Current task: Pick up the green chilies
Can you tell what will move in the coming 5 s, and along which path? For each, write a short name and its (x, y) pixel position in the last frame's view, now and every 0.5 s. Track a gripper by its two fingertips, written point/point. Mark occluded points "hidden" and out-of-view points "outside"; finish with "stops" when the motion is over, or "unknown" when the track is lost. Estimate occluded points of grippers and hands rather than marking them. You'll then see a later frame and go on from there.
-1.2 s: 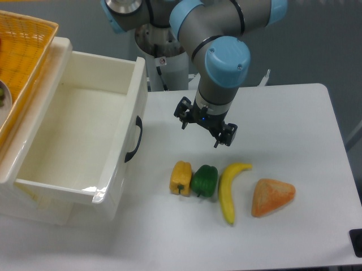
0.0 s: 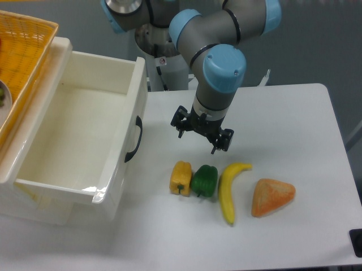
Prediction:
gripper: (211, 149)/(181, 135) (209, 162)/(180, 147) (216, 169)/(189, 156) (219, 178)/(192, 165) (220, 182)/(193, 169) (219, 183)/(193, 170) (220, 185)/(194, 172) (219, 187)/(193, 174) (219, 187)/(193, 174) (218, 187)/(192, 175) (212, 185)/(198, 179)

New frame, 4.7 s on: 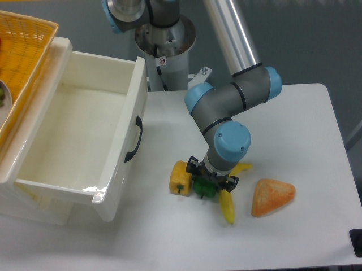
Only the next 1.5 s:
green bell pepper: (206, 182) (208, 179) (209, 167) (208, 148)
gripper: (214, 186)/(194, 177) (214, 186)/(201, 179) (215, 170)/(201, 162) (212, 147)/(200, 137)

